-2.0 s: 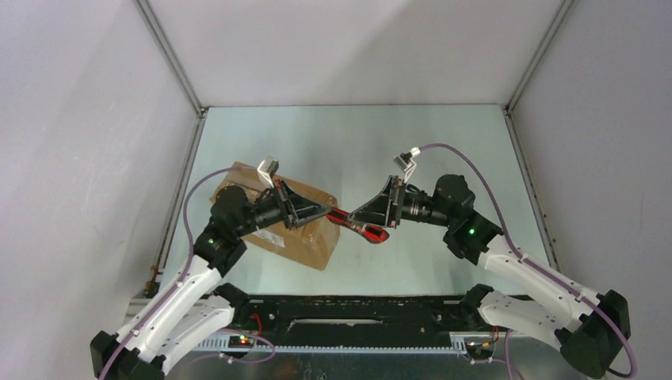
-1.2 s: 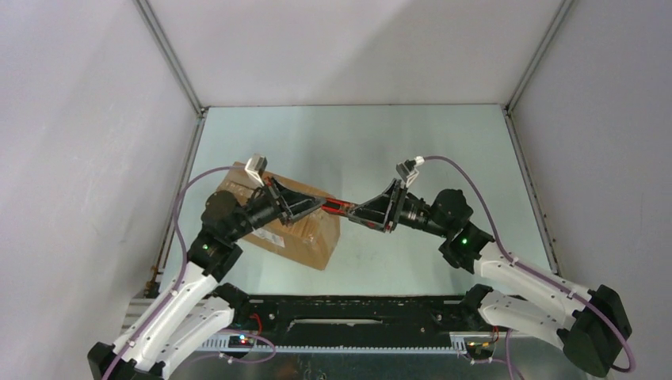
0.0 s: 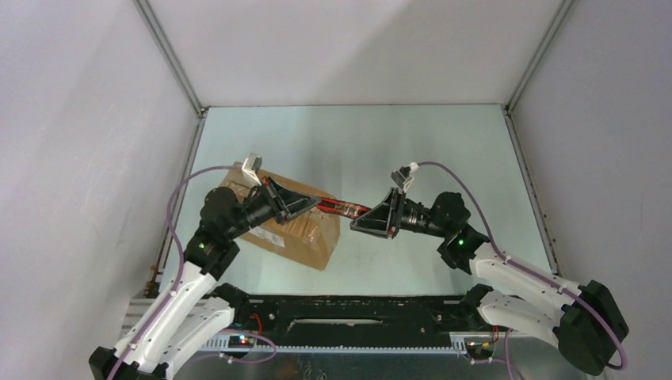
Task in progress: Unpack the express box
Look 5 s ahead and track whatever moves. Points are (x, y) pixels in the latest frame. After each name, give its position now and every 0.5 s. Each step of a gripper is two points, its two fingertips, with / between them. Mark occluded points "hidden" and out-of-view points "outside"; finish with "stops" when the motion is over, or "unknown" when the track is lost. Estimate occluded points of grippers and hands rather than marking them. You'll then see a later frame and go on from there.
robot's right gripper: (351, 223)/(351, 224) (350, 220)/(350, 223) (347, 218)/(345, 223) (344, 215)/(342, 220) (344, 212)/(341, 219) (341, 215)/(340, 220) (342, 216)/(341, 221) (348, 212)/(347, 216) (347, 211)/(345, 216) (346, 208)/(343, 213) (353, 207)/(350, 212)

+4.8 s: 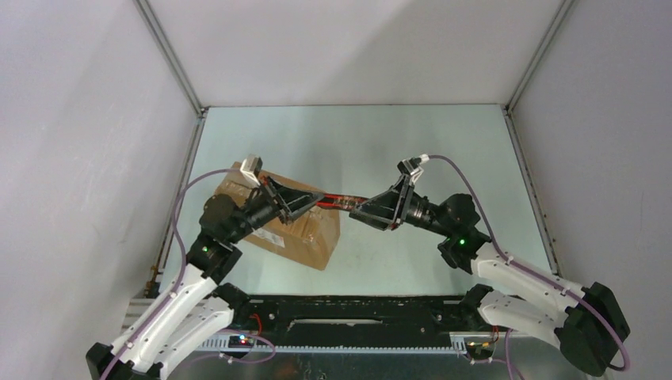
red and black utility knife: (348, 204) (349, 206) (357, 213) (368, 230) (368, 235) (367, 237) (364, 238) (362, 239) (360, 240) (355, 242) (352, 244)
robot's left gripper: (323, 194)/(323, 194) (323, 195)/(323, 195) (311, 203)/(322, 195) (259, 219)/(284, 214) (258, 218)/(286, 215) (259, 217)/(287, 214) (261, 220)/(287, 217) (257, 226)/(286, 219) (268, 232)/(293, 223) (277, 226)/(298, 218) (287, 222)/(296, 218)
robot's right gripper: (354, 206)/(350, 211) (349, 212)/(349, 214) (365, 219)/(364, 220) (374, 240)/(374, 242) (371, 243)/(371, 245) (372, 246)/(372, 248) (370, 245)/(370, 247) (368, 247)/(368, 249) (366, 247)/(366, 249) (358, 252)/(358, 254) (356, 256)/(356, 257)

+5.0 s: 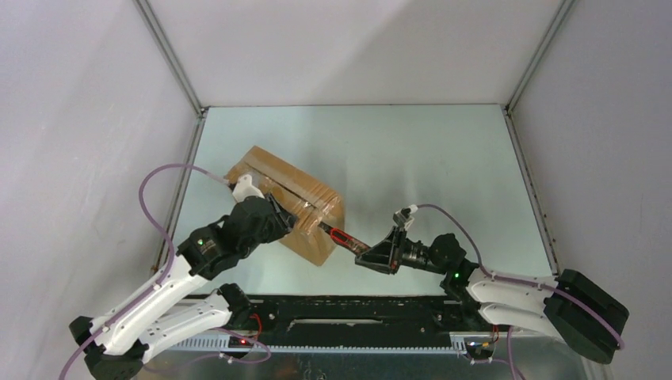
red and black utility knife: (352, 245) (348, 247) (351, 248) (353, 251) (348, 254) (354, 250) (360, 246) (355, 246) (354, 251) (362, 255) (366, 254)
robot's left gripper: (288, 221)/(296, 218) (293, 219)/(301, 215) (293, 219)/(301, 216) (296, 220)/(303, 217) (297, 219)/(304, 216) (298, 221)/(305, 218) (291, 222)/(308, 219) (330, 218)/(345, 218) (351, 222)/(351, 222) (357, 224)/(357, 224) (345, 226)/(358, 223)
robot's right gripper: (355, 257)/(355, 259) (348, 262)/(348, 263) (352, 267)/(352, 269) (353, 270)/(354, 271) (342, 275)/(342, 276) (352, 279)/(352, 280) (358, 270)/(358, 270) (351, 271)/(350, 270) (350, 265)/(349, 262) (337, 248)/(336, 249) (341, 241)/(340, 242)

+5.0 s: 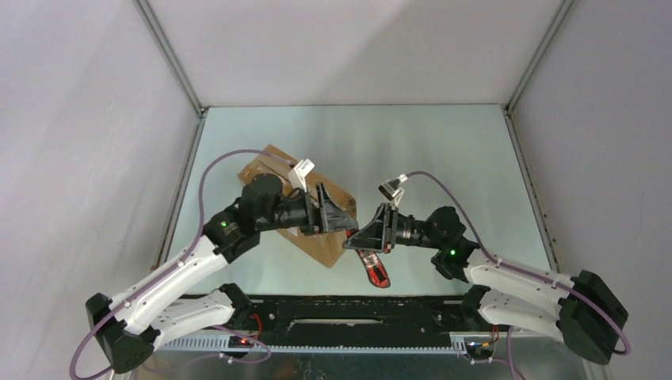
red and black utility knife: (366, 254) (370, 255) (366, 251) (355, 259) (359, 265) (365, 271) (365, 276) (364, 279) (361, 273) (356, 255) (346, 242)
robot's left gripper: (341, 225)/(356, 221) (300, 193)/(322, 193) (321, 204)/(342, 206) (336, 210)/(355, 206) (322, 212)/(341, 204) (301, 211)/(324, 211) (331, 211)/(346, 216) (355, 233)/(361, 237) (355, 223)/(355, 223) (343, 205)/(343, 205) (324, 198)/(324, 198)
robot's right gripper: (343, 241)/(343, 242) (350, 246)/(351, 247) (347, 243)/(347, 244) (340, 248)/(340, 249) (343, 251)/(343, 252) (352, 268)/(353, 268) (348, 272)/(347, 270) (344, 276)/(343, 274) (343, 265)/(342, 261) (342, 243)/(342, 245) (335, 229)/(333, 233)

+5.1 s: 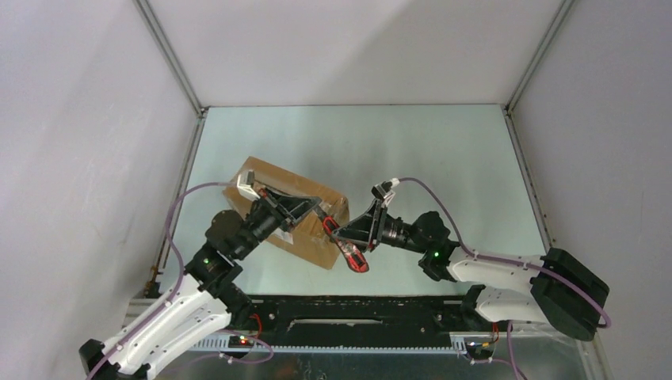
red and black utility knife: (342, 239) (332, 227) (337, 227) (340, 227) (344, 225) (349, 220) (366, 222) (375, 229) stops
robot's left gripper: (319, 196)/(319, 196) (305, 187)/(305, 187) (309, 188)/(309, 188) (310, 191)/(310, 191) (307, 196)/(307, 196) (311, 198)/(311, 198) (309, 207)/(313, 200) (287, 207)/(311, 201) (287, 210)/(312, 214) (302, 204)/(320, 208) (314, 206)/(322, 207)
robot's right gripper: (332, 231)/(330, 236) (330, 239)/(328, 244) (333, 243)/(332, 245) (341, 233)/(339, 238) (345, 227)/(344, 231) (354, 222)/(354, 225) (365, 220)/(366, 221) (383, 236)/(383, 238) (381, 235)/(381, 238) stops

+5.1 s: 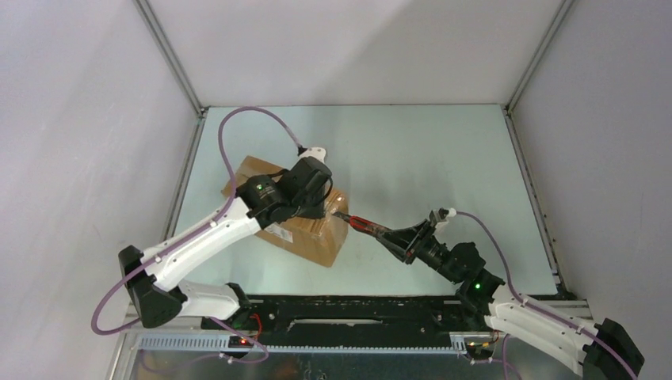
robot's left gripper: (316, 207)/(323, 208) (318, 207)/(321, 207) (318, 207)/(320, 207) (319, 207)/(321, 207) (319, 207)/(321, 207) (325, 208)/(326, 208) (325, 208)/(326, 208) (325, 208)/(326, 208) (325, 208)/(326, 208) (327, 206)/(327, 206) (329, 204)/(329, 204)
robot's right gripper: (377, 233)/(377, 235) (379, 236)/(378, 238) (377, 237)/(376, 239) (375, 236)/(375, 239) (371, 239)/(371, 242) (381, 238)/(381, 240) (383, 238)/(382, 240) (383, 237)/(382, 240) (381, 237)/(381, 239) (374, 235)/(374, 238) (367, 241)/(367, 244)

